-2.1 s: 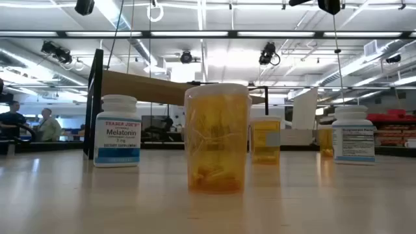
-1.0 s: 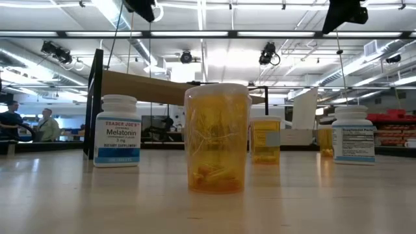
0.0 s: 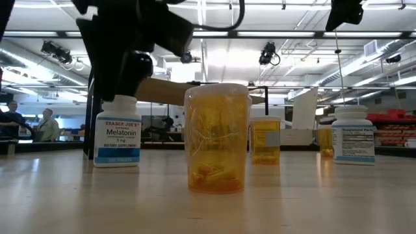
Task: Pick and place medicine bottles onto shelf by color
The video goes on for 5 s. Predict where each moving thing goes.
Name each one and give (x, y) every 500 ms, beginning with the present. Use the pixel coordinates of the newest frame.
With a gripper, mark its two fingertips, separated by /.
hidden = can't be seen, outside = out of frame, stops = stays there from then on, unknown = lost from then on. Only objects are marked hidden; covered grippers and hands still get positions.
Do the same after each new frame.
white melatonin bottle: (118, 131) (129, 100) (141, 69) (150, 24) (136, 44) (122, 63) (116, 70) stops
robot's left gripper: (124, 115)/(109, 106) (124, 125)/(114, 121) (135, 83)/(130, 73) (169, 9)/outside (148, 43)/(149, 36) (117, 68)/(118, 65) (117, 70)/(118, 66) (129, 57)/(134, 49) outside outside outside
robot's right gripper: (327, 31)/(327, 31) (327, 31)/(327, 31) (327, 31)/(327, 31) (326, 31)/(326, 31) (326, 31)/(326, 31) (318, 30)/(318, 30) (317, 30)/(317, 30) (317, 30)/(317, 30) (302, 27)/(302, 35) (274, 60)/(273, 75) (264, 90)/(263, 104)

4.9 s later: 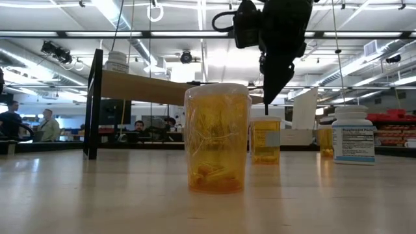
orange pill bottle with gray tape: (265, 140) (265, 140) (265, 140) (261, 127) (244, 72) (239, 70) (232, 74) (229, 84) (226, 89) (223, 91) (222, 92)
robot's right gripper: (267, 91)/(267, 104) (258, 112)/(259, 118) (260, 122)/(263, 125) (266, 121)/(266, 125) (227, 35)/(233, 48) (231, 55)/(239, 61) (229, 64)/(237, 70) (225, 73)/(232, 78) (220, 78)/(227, 81) (218, 81)/(226, 84) (216, 80)/(224, 84)

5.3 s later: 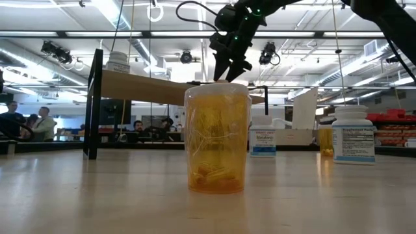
white melatonin bottle: hidden hidden hidden hidden hidden hidden hidden hidden hidden (104, 21) (137, 42)
robot's left gripper: outside outside outside (24, 8)/outside outside outside outside outside outside (116, 20)/(126, 6) (138, 41)/(145, 32)
robot's right gripper: (215, 80)/(225, 84) (219, 57)/(230, 64) (247, 16)/(256, 29) outside outside outside outside outside outside outside outside

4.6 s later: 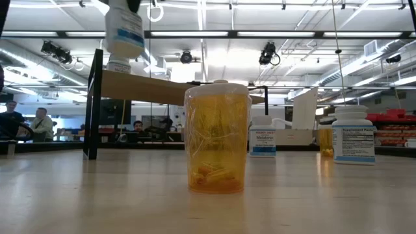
white melatonin bottle: (124, 26) (140, 45) (144, 55) (139, 58) (135, 60) stops
robot's left gripper: (124, 27)/(134, 15) (140, 44)/(147, 35) (147, 52)/(148, 45) (140, 60)/(142, 55) (137, 61)/(142, 55) (147, 48)/(158, 37) (197, 0)/outside outside outside outside outside
robot's right gripper: outside outside outside outside outside outside outside outside (313, 23)/(313, 37) (365, 80)/(353, 94) (364, 111)/(356, 118)

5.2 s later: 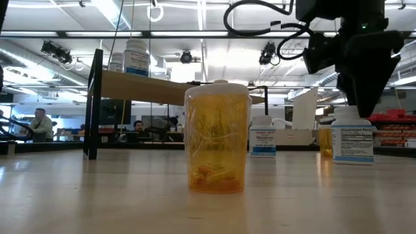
white supplement bottle: (352, 135) (351, 135) (350, 135) (349, 135) (348, 135) (347, 135) (346, 135) (336, 124) (313, 97) (290, 70) (250, 60)
robot's right gripper: (362, 117)/(356, 121) (358, 117)/(353, 120) (359, 117)/(355, 120) (347, 112)/(344, 120) (343, 113)/(340, 119) (340, 114)/(337, 119) (352, 123)/(347, 127) (344, 123)/(341, 126) (345, 122)/(342, 125) (302, 60)/(303, 70) (243, 45)/(249, 53)

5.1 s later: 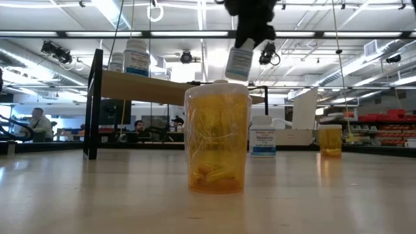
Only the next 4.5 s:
white supplement bottle: (240, 60) (220, 71) (219, 74) stops
robot's left gripper: outside outside outside outside outside (213, 47)/(234, 32) (204, 54)/(226, 41) (205, 55)/(225, 43) (212, 63)/(232, 52) (209, 64)/(228, 56)
robot's right gripper: (237, 50)/(243, 57) (218, 61)/(224, 65) (215, 61)/(223, 67) (225, 43)/(235, 50) (246, 7)/(256, 18) (257, 0)/(265, 11) (265, 4)/(271, 14) stops

